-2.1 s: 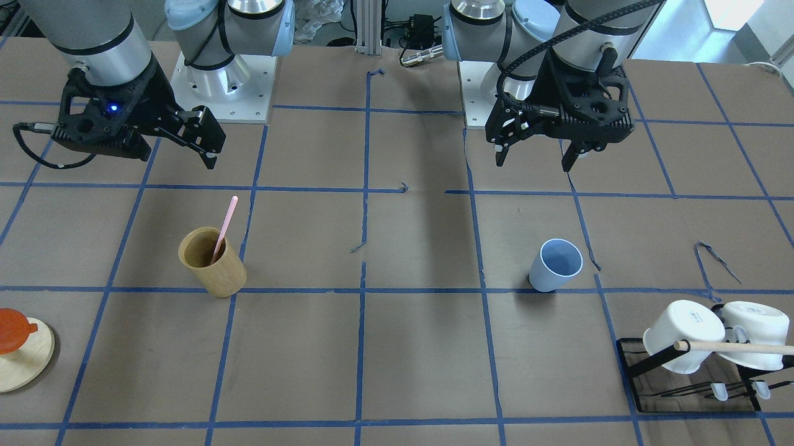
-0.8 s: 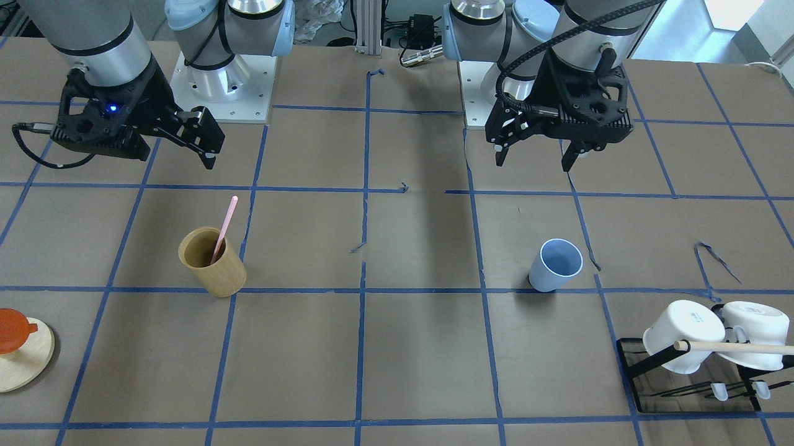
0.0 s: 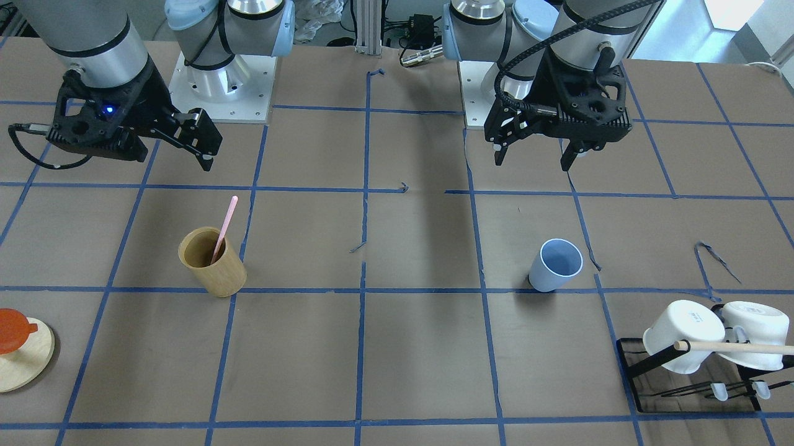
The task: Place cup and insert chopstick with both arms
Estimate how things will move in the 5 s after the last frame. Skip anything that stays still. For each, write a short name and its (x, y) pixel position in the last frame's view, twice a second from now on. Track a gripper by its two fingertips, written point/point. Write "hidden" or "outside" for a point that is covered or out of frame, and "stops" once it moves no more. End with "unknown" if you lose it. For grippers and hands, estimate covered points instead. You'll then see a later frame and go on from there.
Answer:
light blue cup: (556, 265) (556, 265) (556, 265) (556, 265) (555, 265) (551, 266) (548, 266) (542, 264) (461, 267) (382, 270) (362, 274)
robot's left gripper: (561, 166)/(500, 162) (561, 166)/(500, 162) (562, 167)/(502, 163) (560, 196)/(502, 190) (557, 251)/(507, 246) (554, 257)/(511, 254) (537, 256)/(526, 255) (528, 253)/(526, 252) (449, 241)/(447, 241) (364, 256)/(361, 256) (349, 262)/(342, 262)
robot's right gripper: (206, 167)/(147, 158) (206, 167)/(146, 159) (202, 182)/(149, 162) (217, 201)/(177, 172) (233, 209)/(196, 179) (243, 218)/(210, 192) (245, 215)/(223, 197) (244, 216)/(227, 201) (243, 215)/(230, 204) (237, 210)/(234, 207) (231, 199)/(228, 196)

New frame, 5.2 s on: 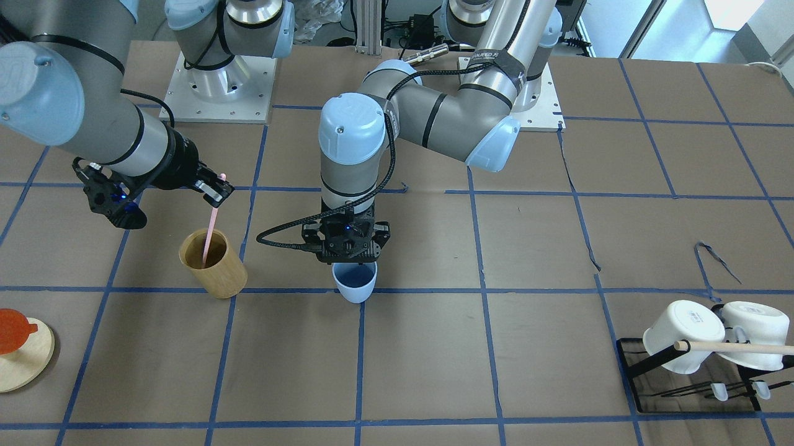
pink chopstick: (212, 223) (251, 213) (290, 202) (330, 192) (352, 204) (359, 219) (353, 234) (348, 249) (348, 249) (349, 244) (350, 243)
robot's left gripper: (358, 262)/(334, 262) (397, 251)/(343, 253) (470, 200)/(411, 197) (548, 165)/(488, 159) (568, 160)/(509, 154) (570, 162)/(511, 162) stops
robot's right gripper: (228, 191)/(224, 188) (222, 167)/(218, 164) (256, 157)/(253, 154) (336, 150)/(333, 147) (364, 168)/(362, 165) (365, 197)/(363, 192) (363, 208)/(361, 204) (359, 211)/(356, 203) (351, 223)/(339, 185) (302, 221)/(284, 177) (221, 185)/(174, 154)

